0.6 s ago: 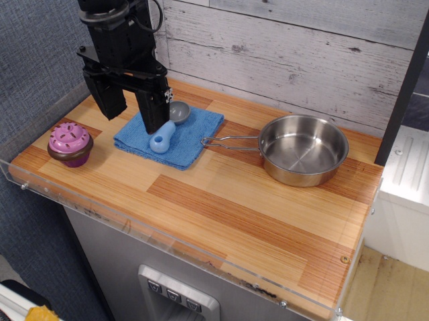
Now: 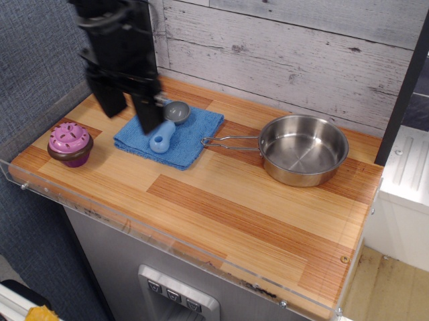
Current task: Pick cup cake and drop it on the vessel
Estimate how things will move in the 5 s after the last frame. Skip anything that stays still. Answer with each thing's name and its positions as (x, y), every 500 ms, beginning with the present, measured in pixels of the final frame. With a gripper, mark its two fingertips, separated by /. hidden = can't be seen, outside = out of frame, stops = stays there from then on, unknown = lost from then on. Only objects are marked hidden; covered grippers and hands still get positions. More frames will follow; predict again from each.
pink frosted toy cupcake: (70, 144) (70, 144) (70, 144) (72, 145) (73, 145) (74, 144) (77, 136) (102, 110) (210, 109) (261, 107) (290, 120)
black robot gripper: (115, 112)/(151, 128) (86, 113)/(121, 129) (57, 114)/(90, 130) (46, 127)/(79, 144) (48, 140)/(80, 157) (49, 141)/(81, 158) (52, 133)/(85, 149) (78, 109)/(115, 121) (184, 108)/(227, 121) (234, 105)/(278, 122) (263, 116)/(308, 136)

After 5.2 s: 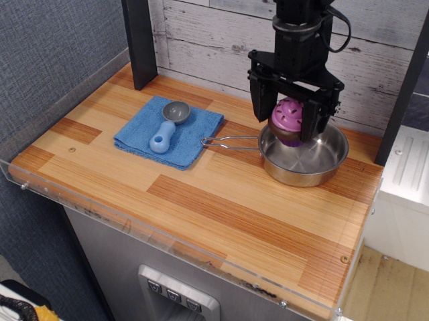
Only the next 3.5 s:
pink frosted toy cupcake: (290, 122) (271, 113) (257, 105) (274, 101) (284, 103) (290, 108) (290, 112) (289, 114)
black robot gripper: (263, 118)/(308, 138) (244, 112)/(288, 128) (231, 103)/(274, 121) (248, 99)/(290, 117) (257, 101)/(300, 120) (263, 106)/(306, 126) (263, 110)/(306, 130) (262, 110)/(302, 130)

